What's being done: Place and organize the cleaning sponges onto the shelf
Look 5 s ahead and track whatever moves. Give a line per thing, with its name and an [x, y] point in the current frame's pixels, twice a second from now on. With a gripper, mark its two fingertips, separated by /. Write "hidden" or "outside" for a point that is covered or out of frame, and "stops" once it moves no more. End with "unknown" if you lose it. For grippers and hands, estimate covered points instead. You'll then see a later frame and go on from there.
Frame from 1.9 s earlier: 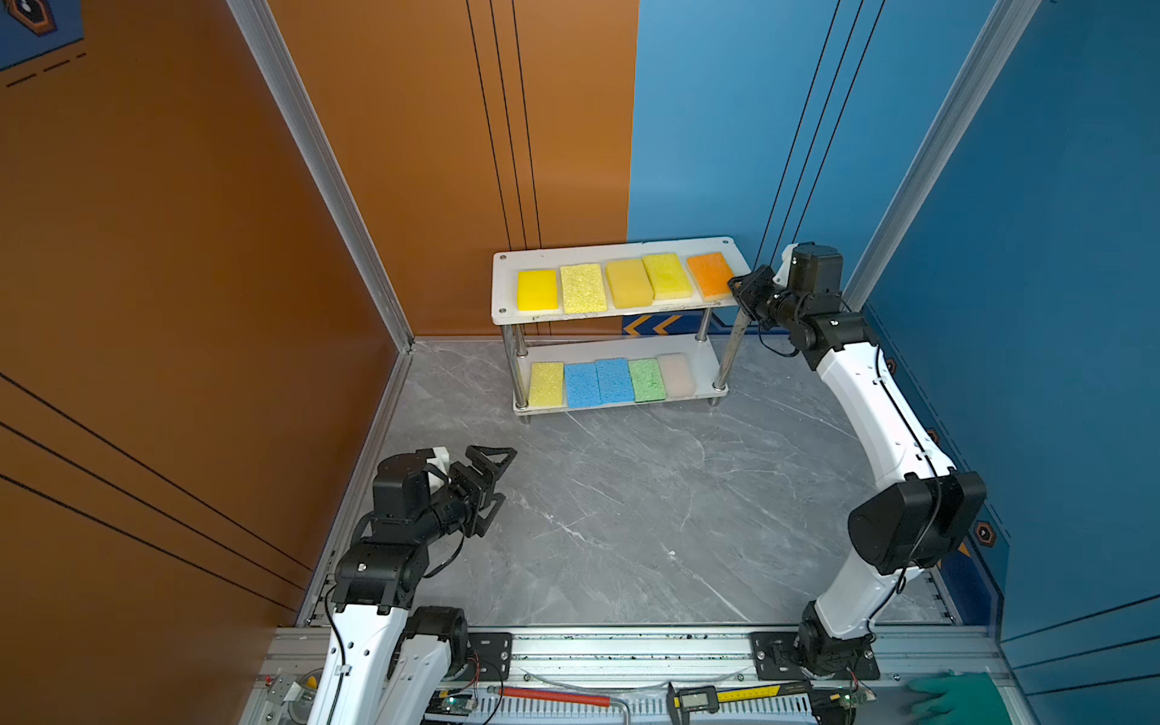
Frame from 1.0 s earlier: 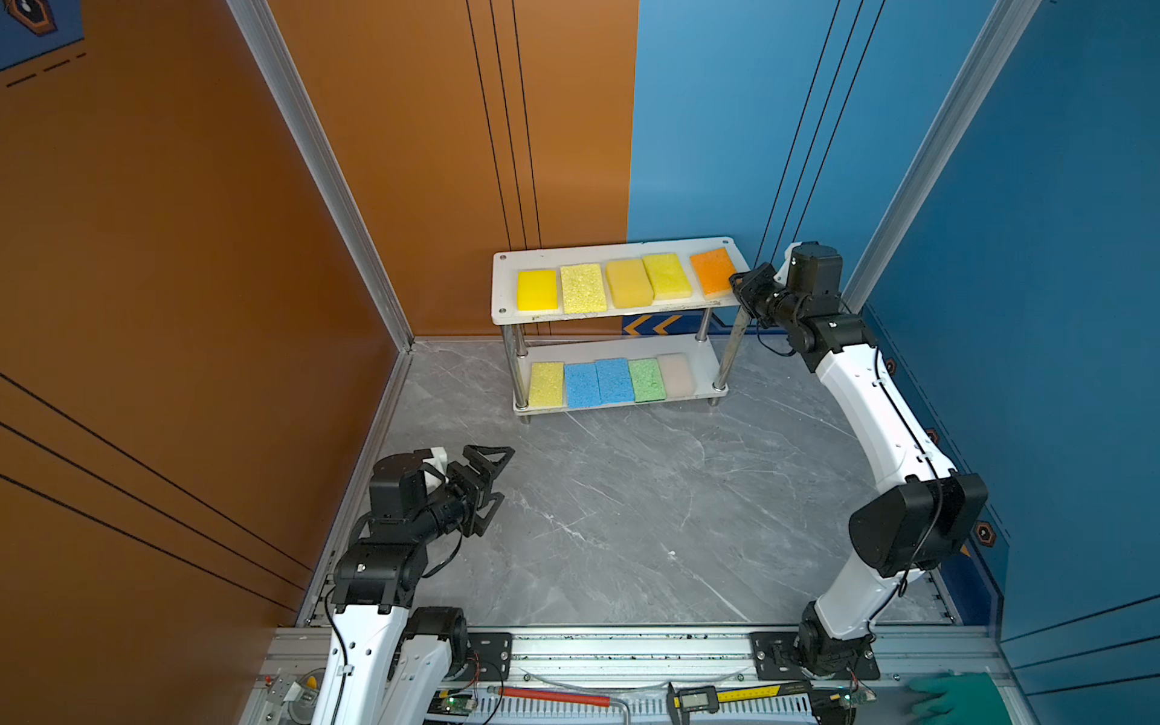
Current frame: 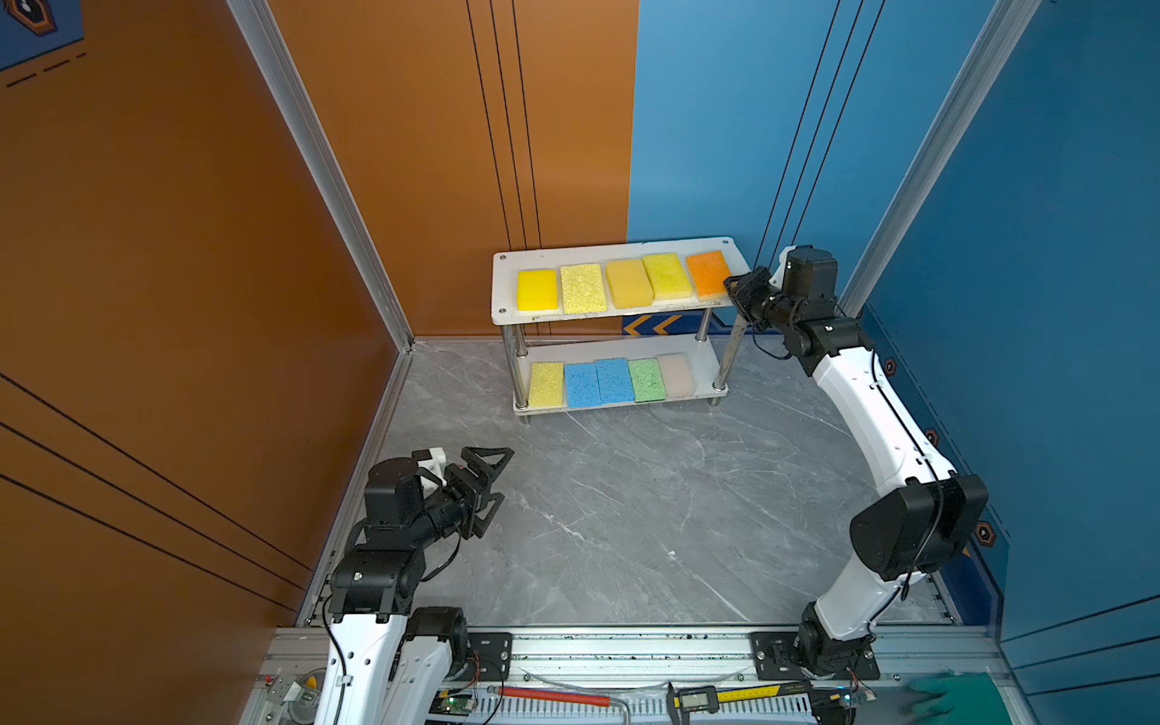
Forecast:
robot's left gripper: [503, 494]/[512, 451] [503, 493]/[514, 451] [514, 480]/[535, 442] [522, 470]/[541, 435] [517, 457]/[531, 419] [519, 457]/[534, 419] [528, 470]/[550, 436] [512, 483]/[541, 455] [496, 467]/[531, 447] [476, 462]/[516, 448] [466, 458]/[512, 450]
robot's right gripper: [727, 280]/[731, 286] [725, 276]/[738, 296] [741, 279]/[760, 304] [748, 287]/[778, 318] [787, 310]/[817, 344] [784, 342]/[812, 376] [758, 397]/[788, 426] [753, 411]/[781, 435] [748, 405]/[781, 427] [760, 405]/[793, 427] [768, 402]/[804, 421]

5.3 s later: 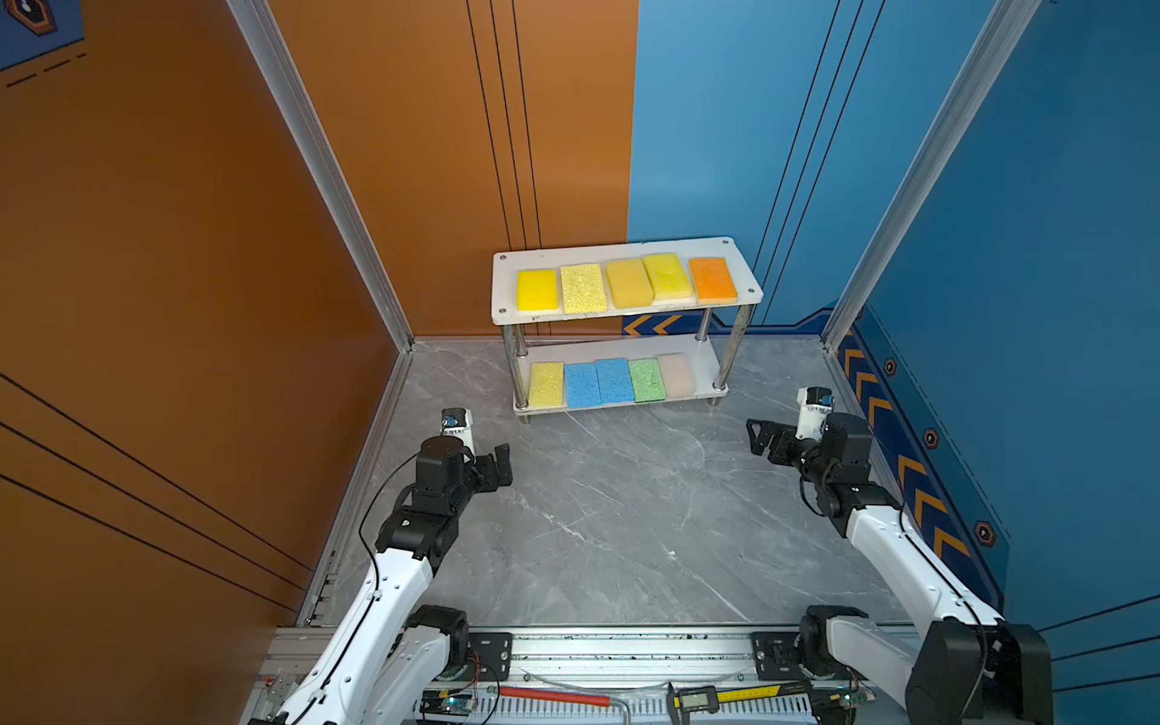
robot's left gripper: [459, 451]/[507, 447] [437, 457]/[486, 451] [417, 467]/[465, 454] [422, 467]/[469, 454] [444, 461]/[488, 454] [465, 433]/[508, 435] [459, 437]/[502, 438] stops

